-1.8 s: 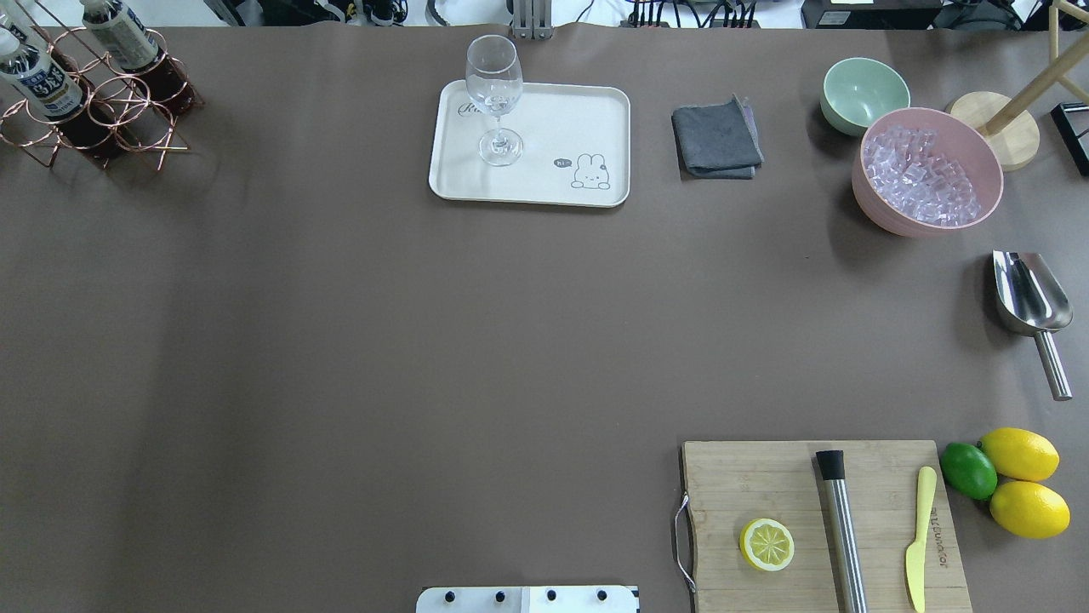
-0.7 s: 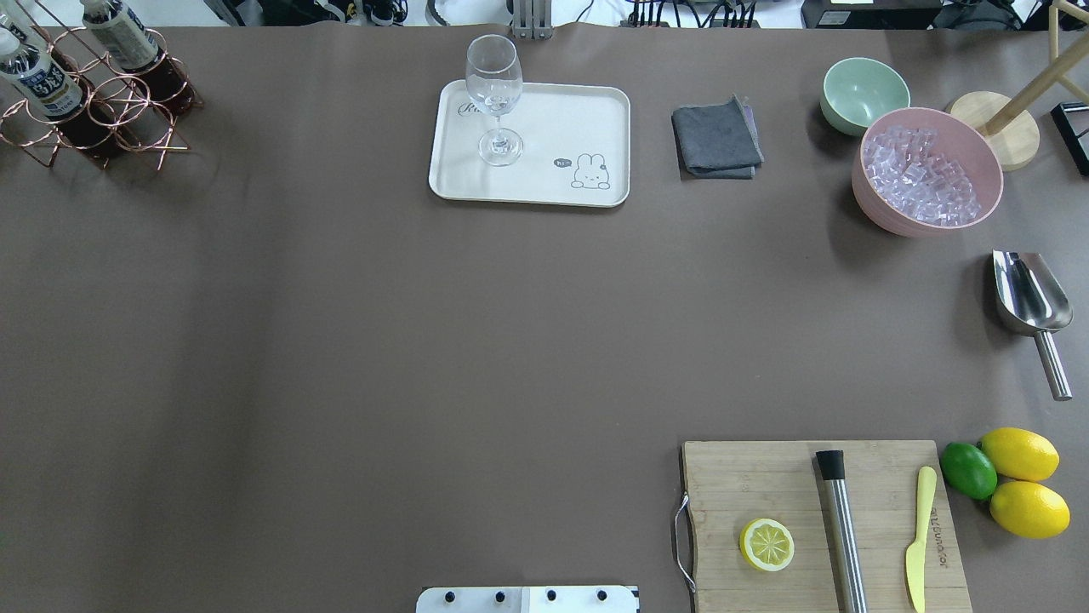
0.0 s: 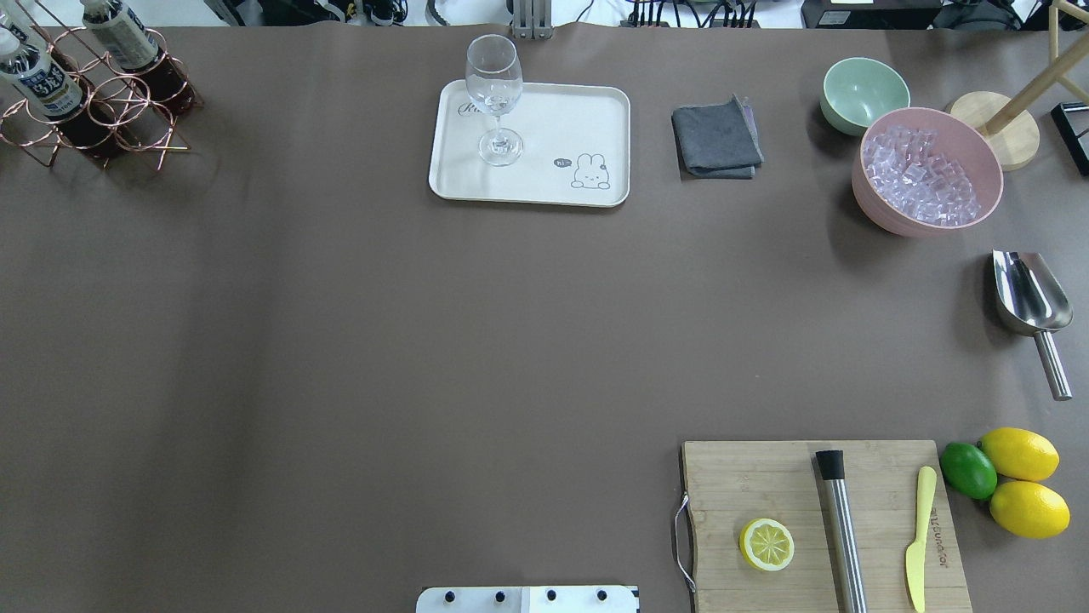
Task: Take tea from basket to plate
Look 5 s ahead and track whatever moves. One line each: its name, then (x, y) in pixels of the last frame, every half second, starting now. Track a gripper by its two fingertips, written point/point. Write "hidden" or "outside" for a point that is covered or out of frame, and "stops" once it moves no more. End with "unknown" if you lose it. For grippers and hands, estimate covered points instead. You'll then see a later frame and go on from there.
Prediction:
robot's right gripper: outside outside outside outside outside outside (1031, 172)/(1079, 147) (960, 184)/(987, 143) (918, 184)/(932, 127) (909, 201)/(913, 130) (827, 267)/(829, 192)

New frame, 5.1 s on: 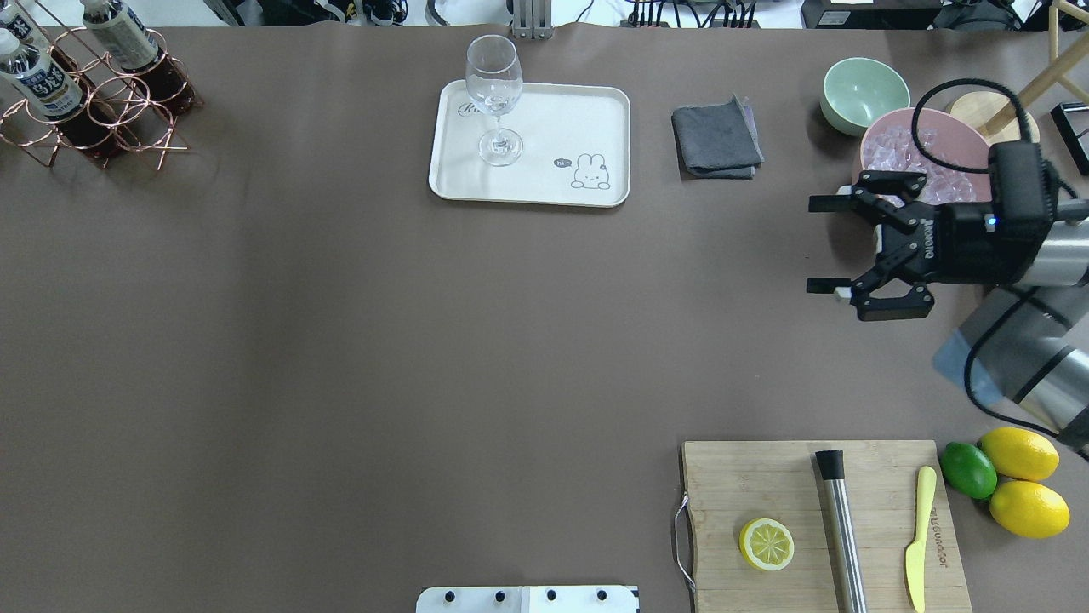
copper wire basket: (92, 95) (92, 95) (81, 90) (106, 99) (199, 153) (316, 224) (433, 295) (522, 283) (548, 317) stops
tea bottle with white cap: (134, 49) (134, 49) (125, 47) (160, 51) (258, 102) (375, 170) (493, 239) (580, 228) (591, 267) stops
tea bottle with white cap: (58, 95) (58, 95) (41, 86) (63, 94) (167, 155) (299, 236) (431, 317) (519, 308) (536, 339) (541, 343) (544, 346)
tea bottle with white cap: (34, 54) (34, 54) (25, 47) (44, 49) (130, 106) (241, 183) (351, 261) (447, 249) hidden hidden hidden
robot's left gripper: outside outside outside outside (104, 32)/(105, 7) (283, 129)/(281, 103) (406, 196)/(404, 173) (494, 216)/(491, 194) (537, 231)/(534, 209) (540, 240)/(538, 218) (544, 252)/(542, 230)
robot's right gripper: (811, 278)/(812, 203) (723, 303)/(722, 225) (693, 327)/(690, 247) (693, 329)/(690, 249) (694, 330)/(692, 249) (694, 329)/(692, 249) (696, 329)/(693, 248) (697, 328)/(694, 248) (699, 327)/(697, 247) (698, 326)/(696, 246) (690, 287)/(698, 212)

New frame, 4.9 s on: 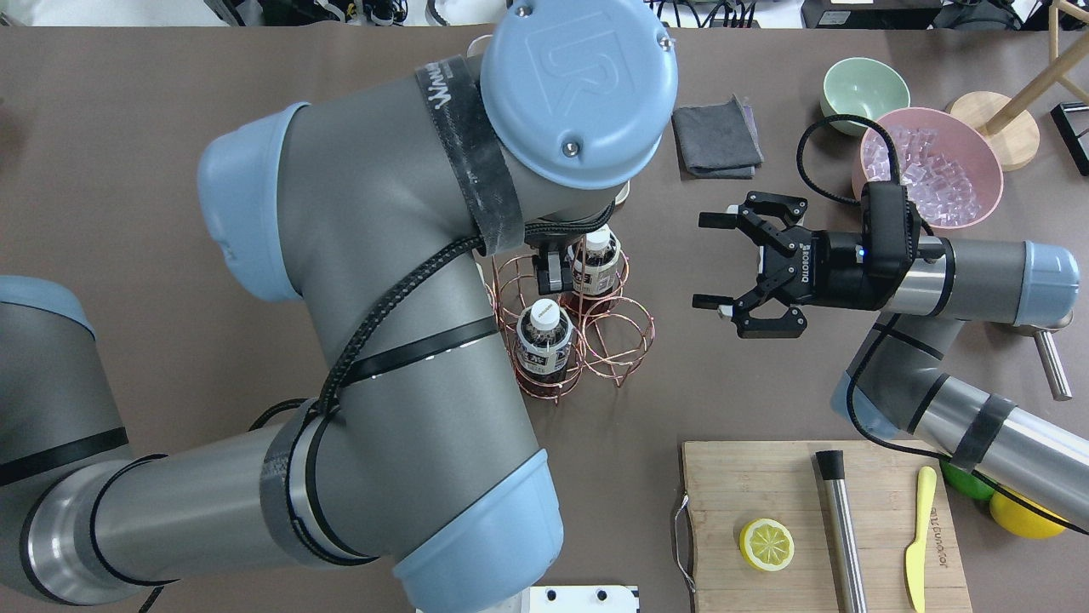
copper wire basket: (555, 317) (552, 317) (551, 317) (551, 317) (551, 317) (551, 317) (552, 315) (552, 316) (553, 302) (534, 259) (431, 219)
tea bottle with white cap: (596, 272) (593, 269) (592, 267) (592, 267) (592, 267) (592, 267) (593, 256) (594, 216) (640, 131) (677, 61) (661, 31)
tea bottle with white cap: (544, 346) (542, 346) (541, 346) (541, 346) (541, 346) (541, 346) (542, 346) (541, 346) (541, 332) (524, 289) (420, 247)
tea bottle with white cap: hidden (475, 281) (475, 281) (475, 281) (475, 281) (475, 281) (475, 281) (475, 282) (469, 276) (448, 236) (343, 195)
robot's left gripper: (544, 250)/(542, 228) (543, 254)/(540, 232) (543, 255)/(541, 233) (544, 255)/(541, 233) (544, 255)/(542, 233) (543, 255)/(541, 233) (543, 255)/(541, 233) (540, 257)/(538, 236) (537, 250)/(534, 228) (495, 186)/(492, 163) (361, 133)/(358, 110)
robot's right gripper: (691, 296)/(697, 221) (676, 241)/(696, 172) (620, 217)/(644, 152) (579, 246)/(603, 183) (571, 258)/(593, 196) (568, 242)/(578, 214) (569, 222)/(578, 198) (573, 164)/(584, 139) (621, 60)/(635, 35) outside outside

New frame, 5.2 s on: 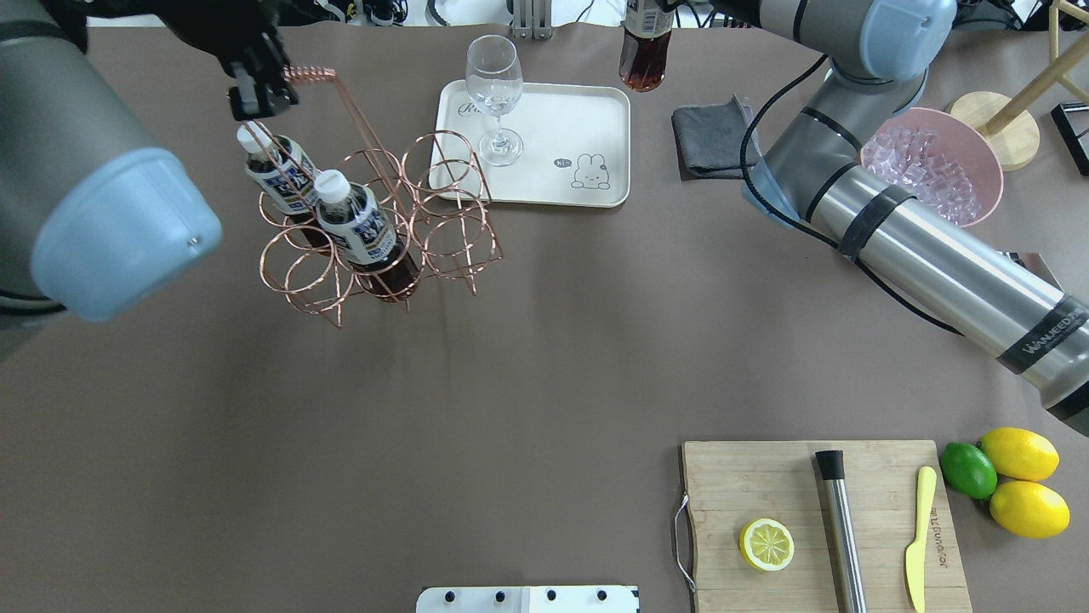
copper wire basket: (378, 208) (272, 158) (165, 100) (99, 83) (63, 107) (59, 126) stops
tea bottle with white cap: (648, 24) (610, 61) (593, 87) (589, 107) (589, 114) stops
tea bottle with white cap: (366, 235) (257, 174) (143, 107) (64, 92) (21, 118) (15, 135) stops
tea bottle with white cap: (289, 184) (198, 116) (95, 51) (41, 32) hidden hidden hidden hidden hidden hidden hidden
robot's left gripper: (297, 113)/(294, 90) (169, 43)/(171, 22) outside outside outside outside outside outside outside outside outside
robot's right gripper: outside (589, 2)/outside (573, 35)/(591, 22) (573, 57)/(591, 44) (574, 65)/(592, 52) (573, 70)/(591, 57) (568, 74)/(594, 56) (562, 79)/(612, 41) (604, 36)/outside (671, 82)/(711, 49) (754, 109)/(801, 92)

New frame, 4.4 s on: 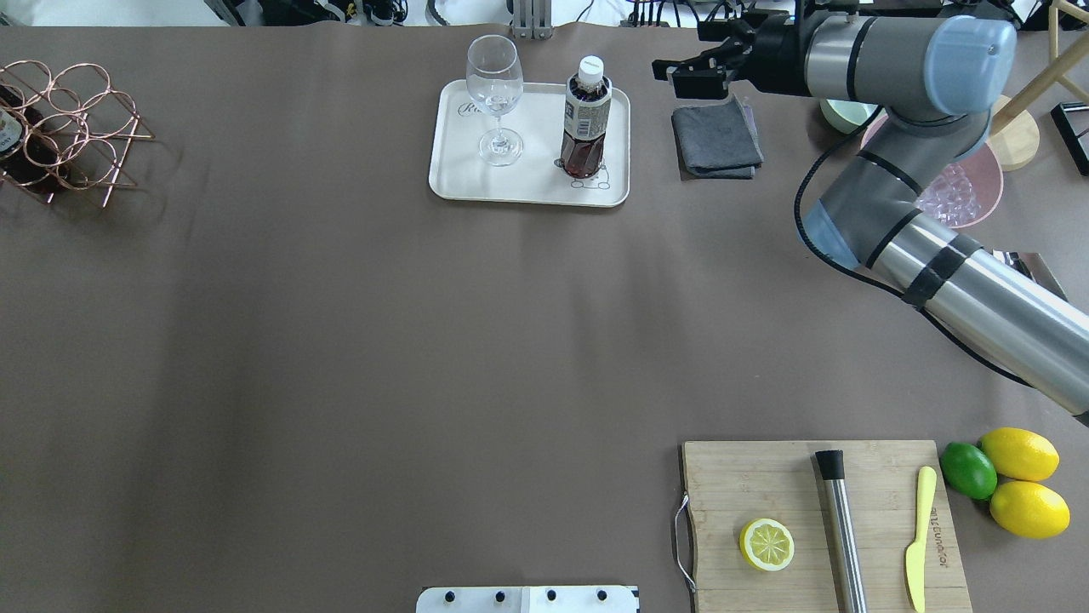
robot's right gripper: (653, 66)/(694, 30) (728, 104)/(773, 83) (849, 138)/(908, 138) (968, 197)/(1041, 212) (1087, 292)/outside outside outside outside stops

